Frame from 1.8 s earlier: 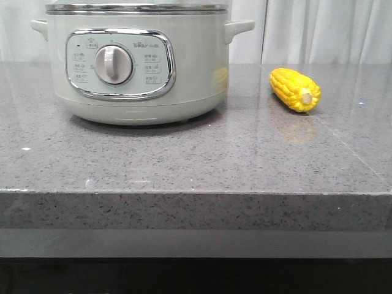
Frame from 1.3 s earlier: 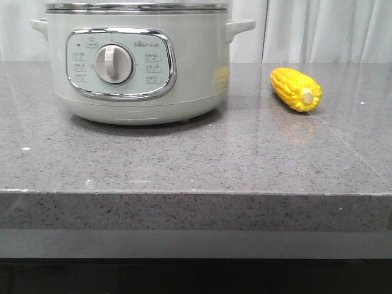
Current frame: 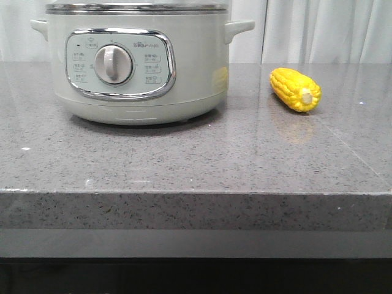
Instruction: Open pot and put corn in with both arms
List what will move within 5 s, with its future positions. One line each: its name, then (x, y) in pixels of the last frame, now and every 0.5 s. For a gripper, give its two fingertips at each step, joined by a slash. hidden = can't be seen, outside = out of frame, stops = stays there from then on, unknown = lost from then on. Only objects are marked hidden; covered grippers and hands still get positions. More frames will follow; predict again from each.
robot's right gripper: outside outside outside outside outside outside outside outside outside outside (307, 33)/(347, 33)

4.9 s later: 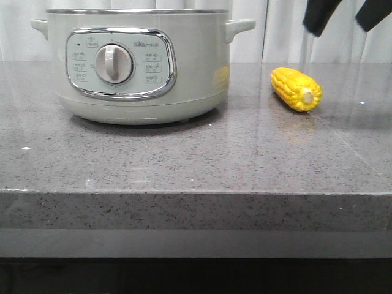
yellow corn cob: (295, 89) (296, 90) (296, 79) (296, 66) hidden hidden hidden (153, 3) hidden hidden hidden
robot's right gripper: (318, 20)/(361, 20) (286, 68)/(321, 68) (284, 86)/(309, 86) (289, 63)/(314, 63) outside outside outside outside (149, 13)/(180, 15) outside outside

